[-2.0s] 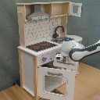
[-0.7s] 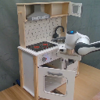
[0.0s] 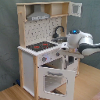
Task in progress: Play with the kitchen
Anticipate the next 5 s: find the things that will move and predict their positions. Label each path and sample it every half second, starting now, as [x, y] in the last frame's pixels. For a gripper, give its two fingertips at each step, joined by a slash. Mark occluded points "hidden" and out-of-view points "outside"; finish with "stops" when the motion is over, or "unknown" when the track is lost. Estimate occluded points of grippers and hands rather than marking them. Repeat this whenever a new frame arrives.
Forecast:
gripper: [66, 58]/[75, 60] [68, 55]/[77, 57] [69, 52]/[78, 55] [69, 49]/[79, 52] [69, 47]/[79, 49] [69, 46]/[79, 48] [68, 45]/[78, 46] [67, 45]/[76, 46] [65, 48]/[74, 48] [62, 52]/[71, 50] [62, 51]/[69, 49]

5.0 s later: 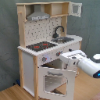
gripper: [62, 51]/[69, 49] [63, 50]/[70, 49] [64, 51]/[70, 49] [65, 51]/[72, 49] [67, 50]/[73, 48] [67, 51]/[73, 49] [66, 52]/[71, 51] [64, 53]/[69, 51] [61, 54]/[66, 52] [58, 55]/[64, 53] [55, 55]/[60, 53]

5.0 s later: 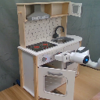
gripper: [55, 55]/[60, 53] [56, 55]/[58, 54] [58, 54]/[58, 54] [58, 54]/[58, 54] [58, 54]/[58, 54] [58, 54]/[58, 54] [58, 54]/[58, 55] [56, 53]/[60, 56] [57, 54]/[61, 57] [58, 56]/[63, 58] [59, 57]/[64, 59]

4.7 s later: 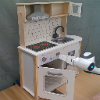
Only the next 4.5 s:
gripper: [58, 56]/[63, 58] [60, 58]/[65, 59] [62, 59]/[67, 60] [64, 61]/[70, 61] [67, 63]/[72, 62] [70, 64]/[75, 63] [73, 66]/[79, 64] [76, 68]/[82, 65] [78, 71]/[84, 68] [74, 69]/[80, 66]

